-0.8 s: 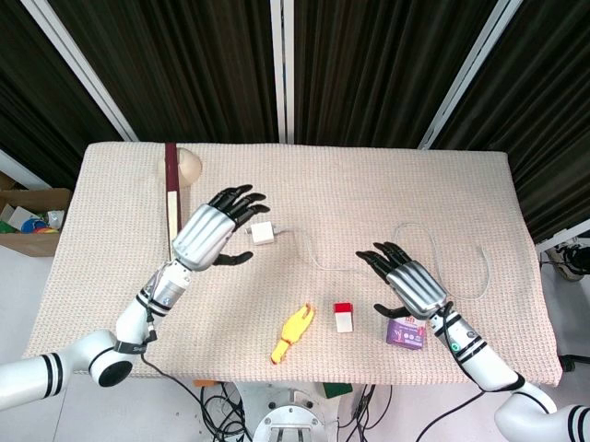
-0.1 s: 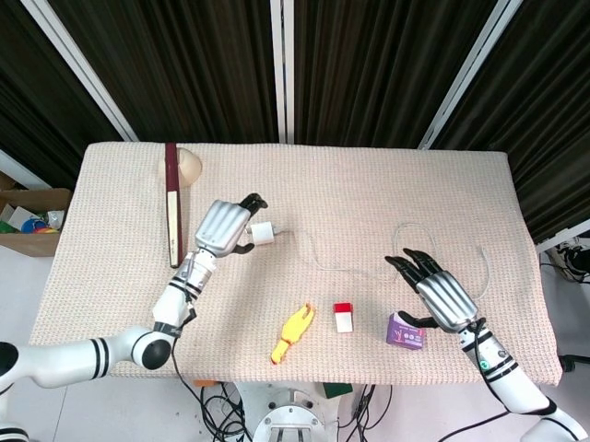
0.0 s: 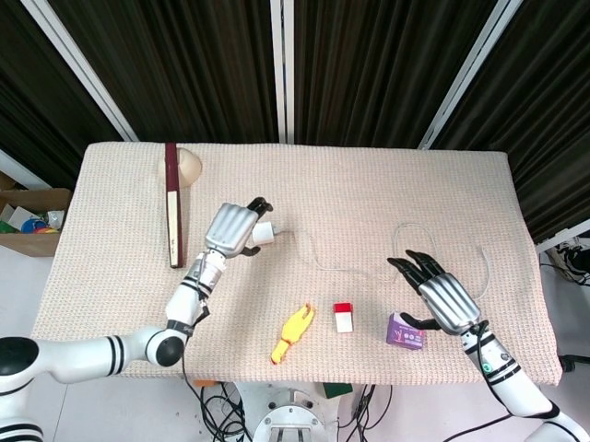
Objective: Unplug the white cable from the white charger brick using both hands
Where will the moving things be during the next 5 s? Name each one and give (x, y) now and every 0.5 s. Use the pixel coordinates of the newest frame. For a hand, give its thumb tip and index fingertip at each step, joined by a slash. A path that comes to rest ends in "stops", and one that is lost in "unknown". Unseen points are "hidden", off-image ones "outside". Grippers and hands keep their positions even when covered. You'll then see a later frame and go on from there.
white charger brick: (262, 233) (261, 230) (260, 227) (258, 224) (258, 224) (264, 225) (271, 237) (280, 245) (286, 246) stops
left robot hand: (259, 249)/(272, 208) (264, 243)/(272, 204) (262, 239)/(267, 204) (256, 238)/(260, 208) (257, 236)/(260, 211) (262, 237)/(266, 213) (269, 251)/(273, 225) (277, 259)/(281, 232) (284, 260)/(287, 233) stops
right robot hand: (401, 314)/(387, 260) (404, 312)/(391, 257) (405, 311)/(393, 256) (405, 311)/(394, 255) (408, 311)/(398, 255) (406, 299)/(400, 242) (381, 270)/(378, 234) (334, 258)/(334, 237) (308, 255)/(311, 240) (302, 254)/(306, 242) (302, 253)/(306, 244)

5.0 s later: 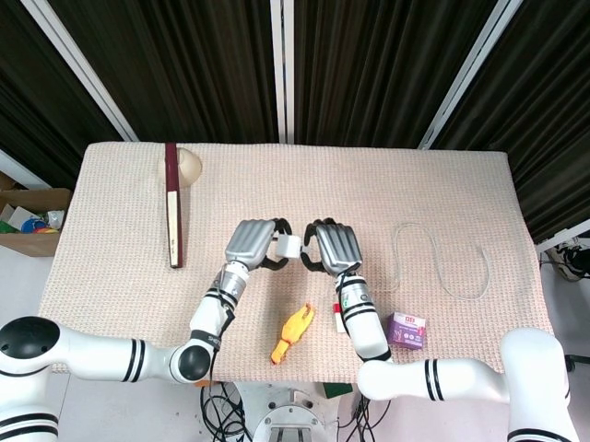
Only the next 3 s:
white charger brick: (289, 246) (287, 244) (273, 240) (250, 231) (227, 206) (209, 192) (210, 192)
left robot hand: (287, 260)/(290, 233) (284, 258)/(287, 231) (270, 253)/(273, 227) (247, 245)/(250, 218) (214, 235)/(216, 203) (136, 257)/(136, 221) (79, 304)/(76, 266)
right robot hand: (302, 253)/(306, 244) (306, 252)/(309, 243) (318, 250)/(321, 241) (329, 246)/(332, 233) (330, 240)/(329, 208) (397, 250)/(402, 199) (482, 295)/(492, 241)

